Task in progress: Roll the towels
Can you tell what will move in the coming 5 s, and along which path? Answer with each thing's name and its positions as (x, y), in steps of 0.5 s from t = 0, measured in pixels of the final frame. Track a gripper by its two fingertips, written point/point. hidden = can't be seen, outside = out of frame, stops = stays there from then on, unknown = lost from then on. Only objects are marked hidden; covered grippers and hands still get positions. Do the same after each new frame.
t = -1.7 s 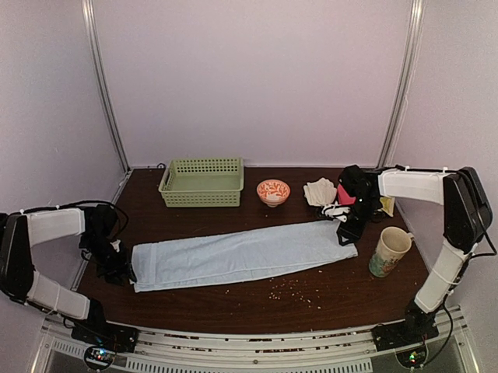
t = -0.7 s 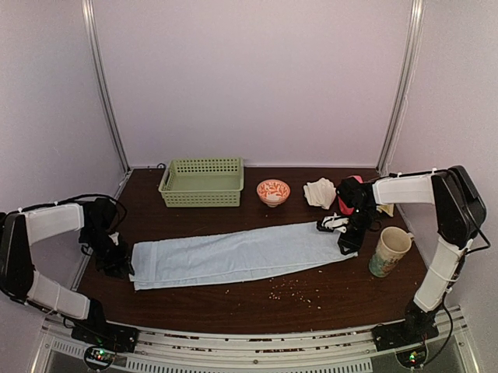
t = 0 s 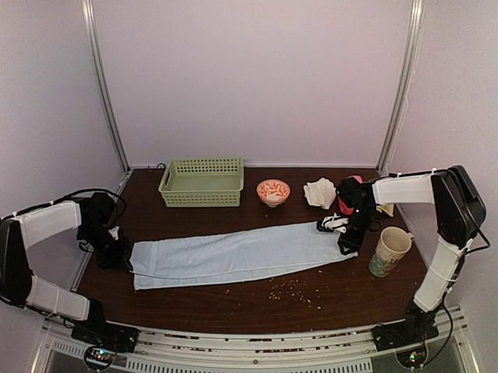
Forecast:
light blue towel: (240, 255) (242, 258) (243, 260) (244, 260) (244, 260) (245, 260) (248, 257) (256, 252) (260, 251) (249, 256) (240, 258)
robot's left gripper: (131, 269)/(132, 269) (129, 276)/(130, 276) (136, 297)/(139, 296) (134, 246)/(141, 244) (157, 249)/(158, 249) (160, 253)/(160, 253) (160, 252)/(161, 252) (162, 251)/(162, 251) (162, 251)/(162, 251) (161, 256)/(162, 256) (162, 256)/(162, 256)
robot's right gripper: (344, 253)/(347, 244) (346, 251)/(350, 243) (349, 249)/(352, 241) (348, 225)/(353, 218) (349, 231)/(356, 226) (348, 233)/(354, 229) (347, 230)/(348, 229) (358, 200)/(358, 200) (340, 206)/(340, 206) (304, 218)/(304, 218) (265, 221)/(265, 222)

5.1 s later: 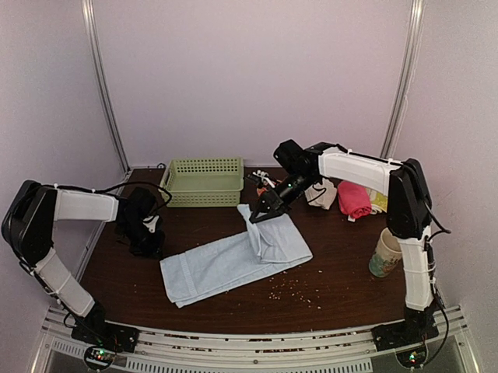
light blue towel: (237, 258) (226, 260) (221, 264) (218, 265) (217, 266) (215, 267) (215, 267) (215, 267) (215, 267) (225, 263) (233, 257)
robot's left gripper: (162, 257)/(162, 257) (166, 259)/(166, 259) (166, 259)/(166, 259) (165, 260)/(165, 260) (159, 256)/(159, 256) (161, 232)/(163, 231) (196, 235)/(197, 235) (210, 260)/(214, 262) (204, 270)/(207, 272) (198, 278)/(201, 279) (207, 237)/(210, 238)
robot's right gripper: (252, 222)/(252, 222) (205, 233)/(205, 233) (181, 251)/(181, 251) (169, 263)/(169, 263) (171, 269)/(171, 269) (177, 259)/(181, 259) (258, 176)/(263, 173) (262, 212)/(266, 207) (242, 238)/(244, 234) (264, 238)/(267, 235) (277, 284)/(278, 278)

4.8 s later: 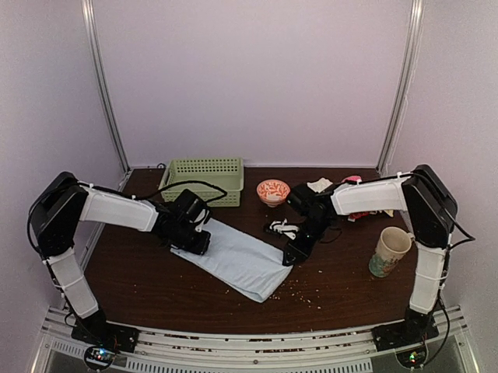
light blue towel: (233, 257) (232, 258) (233, 259) (241, 262) (245, 263) (246, 263) stops
robot's left gripper: (204, 248)/(206, 248) (206, 221)/(211, 222) (217, 228)/(217, 228) (250, 235)/(251, 236) (238, 234)/(241, 236) (232, 304)/(232, 305) (227, 278)/(235, 289) (232, 256)/(237, 266) (243, 299)/(246, 317) stops
robot's right gripper: (284, 266)/(287, 260) (275, 281)/(275, 273) (309, 226)/(312, 220) (310, 223)/(314, 216) (303, 215)/(307, 210) (257, 237)/(259, 234) (253, 232)/(256, 230) (280, 147)/(288, 139) (294, 184)/(303, 172) (304, 235)/(308, 226) (307, 252)/(308, 243)

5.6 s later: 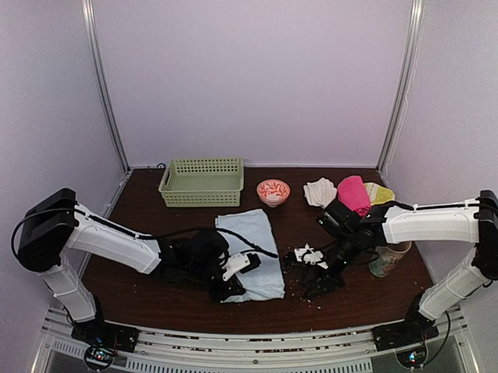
robot's left gripper: (243, 291)/(244, 292) (247, 295)/(247, 296) (247, 298)/(248, 299) (246, 300)/(246, 301) (248, 300)/(248, 300) (241, 297)/(242, 297) (244, 272)/(248, 287) (255, 290)/(256, 304) (256, 297)/(256, 311) (256, 301)/(257, 305) (251, 292)/(252, 294)
robot's right gripper: (303, 297)/(300, 286) (280, 294)/(279, 278) (273, 304)/(270, 286) (276, 301)/(276, 300) (281, 301)/(281, 301) (281, 299)/(281, 299) (283, 299)/(283, 299) (283, 300)/(283, 300) (283, 300)/(283, 300) (290, 287)/(290, 285) (297, 233)/(298, 227)

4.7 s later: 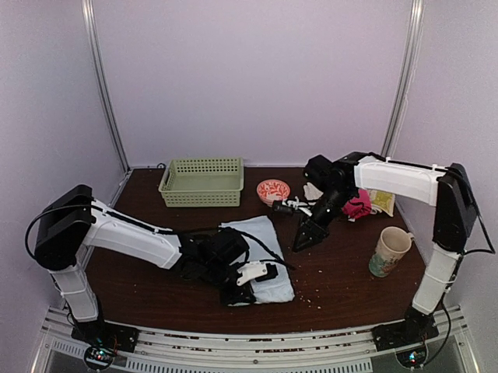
robot's left gripper: (253, 298)/(254, 301) (255, 299)/(256, 300) (255, 304)/(256, 304) (254, 304)/(255, 306) (234, 267)/(239, 273) (235, 274)/(240, 288) (251, 288)/(254, 300) (255, 296)/(255, 298) (258, 290)/(258, 292) (264, 297)/(264, 298) (264, 299)/(265, 299)
robot's right gripper: (293, 251)/(294, 247) (301, 280)/(299, 270) (279, 306)/(276, 294) (273, 306)/(272, 306) (269, 302)/(269, 302) (271, 294)/(271, 294) (271, 295)/(271, 294) (272, 293)/(272, 292) (291, 182)/(291, 176) (288, 290)/(284, 280) (276, 304)/(272, 292)

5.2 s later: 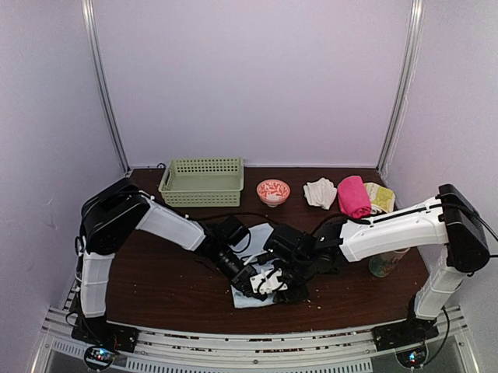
robot's left gripper: (264, 299)/(265, 299) (261, 296)/(264, 298) (235, 260)/(240, 270) (261, 284)/(263, 299) (266, 297)/(267, 301) (259, 294)/(259, 296) (263, 294)/(263, 295) (263, 299)/(263, 299) (262, 298)/(263, 299) (236, 263)/(242, 270) (258, 276)/(263, 294)
robot's right gripper: (274, 302)/(270, 289) (273, 302)/(273, 299) (272, 300)/(271, 298) (278, 300)/(278, 300) (279, 300)/(279, 300) (283, 227)/(282, 222) (301, 241)/(295, 230) (286, 297)/(281, 282) (274, 299)/(274, 297) (272, 296)/(272, 295) (271, 292)/(271, 292)

